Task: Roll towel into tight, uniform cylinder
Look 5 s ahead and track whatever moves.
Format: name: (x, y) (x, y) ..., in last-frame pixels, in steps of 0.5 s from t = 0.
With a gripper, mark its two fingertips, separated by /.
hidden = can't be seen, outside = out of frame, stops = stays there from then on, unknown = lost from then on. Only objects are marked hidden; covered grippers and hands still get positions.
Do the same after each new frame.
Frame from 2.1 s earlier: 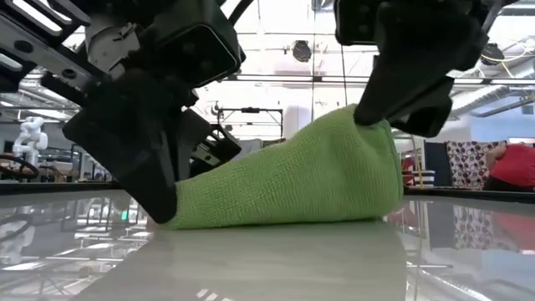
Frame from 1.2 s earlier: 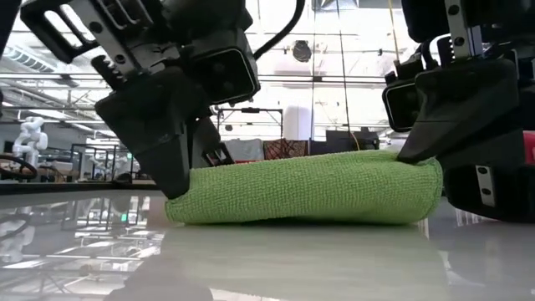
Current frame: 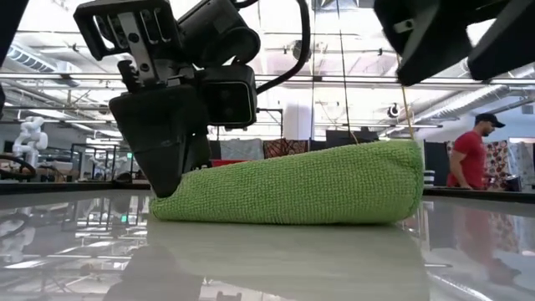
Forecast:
green rolled towel: (301, 187) (296, 186) (295, 186) (292, 185) (288, 182) (287, 185) (286, 187) (284, 189) (282, 192) (280, 195) (270, 199)
robot's left gripper: (169, 199)/(167, 195) (171, 197)/(169, 194) (170, 196)/(169, 193) (166, 194)/(165, 190) (161, 195)/(160, 191) (172, 193)/(171, 189) (169, 191)/(168, 187) (167, 190)/(166, 186) (176, 189)/(175, 185) (175, 188)/(174, 184) (172, 190)/(171, 187)
robot's right gripper: (466, 75)/(404, 82) (488, 134)/(417, 124) (443, 134)/(387, 122) (429, 185)/(381, 170) (405, 144)/(369, 138) (429, 146)/(375, 135) (419, 181)/(370, 167) (407, 217)/(368, 201) (414, 128)/(363, 120) (418, 178)/(366, 164) (395, 225)/(353, 207)

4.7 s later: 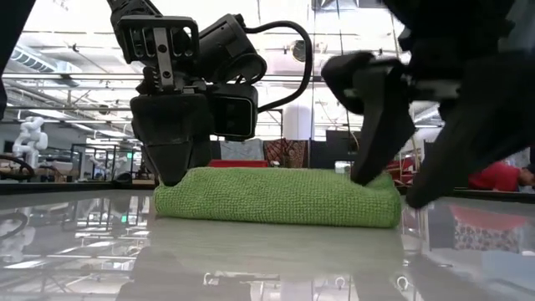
green rolled towel: (279, 196) (264, 201) (269, 199) (277, 200) (286, 196) (298, 189) (311, 181) (303, 193) stops
robot's left gripper: (173, 188)/(172, 184) (164, 196)/(161, 185) (210, 164)/(191, 141) (211, 143)/(173, 145) (215, 190)/(157, 203) (201, 218)/(180, 224) (206, 181)/(204, 179) (205, 189)/(205, 187) (205, 206)/(205, 204) (215, 201)/(215, 199) (213, 197)/(213, 196)
robot's right gripper: (404, 202)/(357, 185) (387, 224)/(351, 209) (368, 223)/(366, 222) (382, 220)/(382, 220) (378, 216)/(378, 216) (381, 215)/(381, 215) (421, 187)/(420, 188) (427, 198)/(424, 202) (502, 153)/(433, 153) (414, 175)/(386, 157) (399, 213)/(375, 191)

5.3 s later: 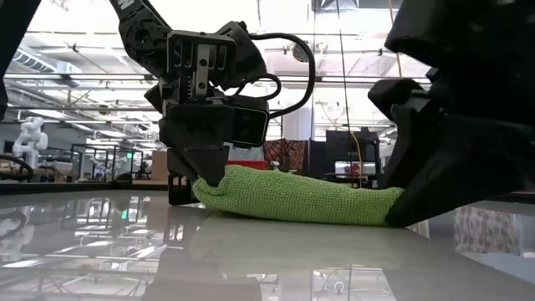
green rolled towel: (294, 198) (294, 196) (328, 196) (331, 197) (334, 198) (334, 197) (320, 194) (312, 191) (309, 193) (313, 195) (328, 192)
robot's left gripper: (212, 197)/(212, 194) (214, 198)/(209, 158) (224, 139)/(194, 118) (242, 177)/(197, 190) (239, 203)/(211, 214) (221, 205)/(220, 205) (214, 177)/(214, 177) (219, 186)/(219, 185) (218, 191)/(218, 191) (216, 191)/(217, 178) (248, 137)/(233, 104)
robot's right gripper: (387, 228)/(375, 216) (402, 227)/(401, 227) (429, 205)/(429, 205) (428, 203)/(428, 203) (425, 202)/(425, 202) (431, 203)/(429, 204) (418, 160)/(416, 164) (453, 131)/(410, 133) (388, 189)/(365, 170) (394, 206)/(393, 205) (417, 204)/(416, 204)

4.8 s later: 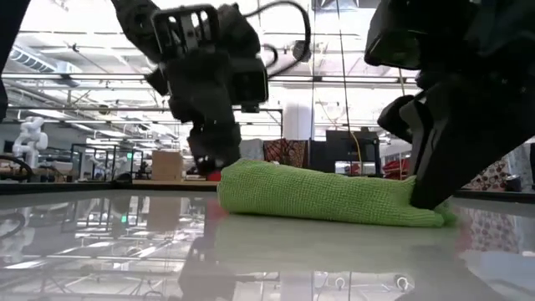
green rolled towel: (328, 195) (330, 189) (336, 191) (348, 187) (351, 181) (346, 181) (337, 185) (329, 188) (341, 189) (344, 189) (344, 193)
robot's left gripper: (231, 160)/(225, 123) (251, 124)/(214, 120) (253, 193)/(221, 207) (241, 204)/(236, 205) (237, 183)/(236, 182) (248, 176)/(248, 175) (255, 170)/(255, 169) (238, 180)/(232, 163) (232, 154)/(218, 136) (275, 155)/(263, 137) (270, 187)/(263, 175)
robot's right gripper: (417, 205)/(416, 205) (402, 179)/(402, 180) (398, 176)/(398, 176) (417, 172)/(412, 176) (444, 131)/(402, 147) (448, 127)/(409, 121) (414, 199)/(386, 174) (387, 200)/(386, 199) (424, 204)/(423, 204) (423, 203)/(423, 203) (419, 203)/(418, 203)

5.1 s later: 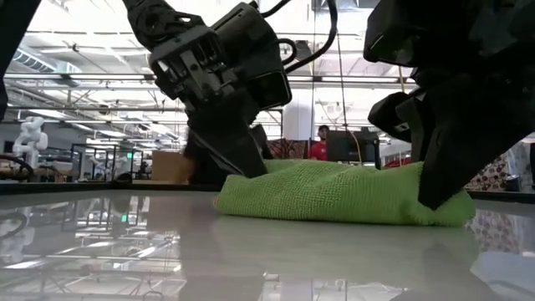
green rolled towel: (344, 194) (353, 191) (344, 191) (318, 187) (299, 186) (315, 187) (329, 185) (328, 185) (326, 190) (327, 193) (333, 194)
robot's left gripper: (263, 183)/(260, 177) (250, 179)/(249, 178) (245, 180)/(245, 180) (208, 176)/(208, 176) (196, 179)/(196, 179) (218, 176)/(218, 176) (232, 196)/(232, 196) (239, 198)/(239, 198) (238, 203)/(238, 199) (276, 150)/(271, 119) (284, 90)/(261, 68)
robot's right gripper: (418, 202)/(417, 202) (392, 80)/(377, 93) (345, 176)/(343, 176) (368, 216)/(366, 215) (376, 218)/(375, 217) (359, 160)/(354, 163) (405, 93)/(377, 97) (406, 163)/(365, 146) (380, 201)/(372, 194) (391, 209)/(391, 208) (404, 203)/(403, 203)

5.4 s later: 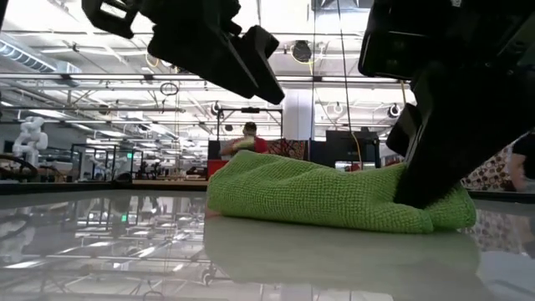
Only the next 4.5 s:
green rolled towel: (338, 195) (350, 197) (379, 196) (406, 186) (406, 184) (406, 182) (413, 175) (415, 175) (414, 174) (409, 175)
robot's left gripper: (280, 101)/(254, 95) (259, 174)/(214, 182) (270, 187)/(237, 197) (248, 224)/(244, 225) (235, 185)/(234, 185) (284, 167)/(284, 167) (292, 154)/(292, 151) (299, 150)/(298, 147) (299, 151)/(298, 147) (293, 148)/(293, 144)
robot's right gripper: (400, 207)/(399, 207) (403, 208)/(402, 208) (437, 210)/(436, 210) (456, 160)/(441, 172) (507, 81)/(450, 107) outside/(473, 101) outside/(473, 94) (510, 113)/(453, 113) (511, 113)/(454, 113) (522, 143)/(459, 135)

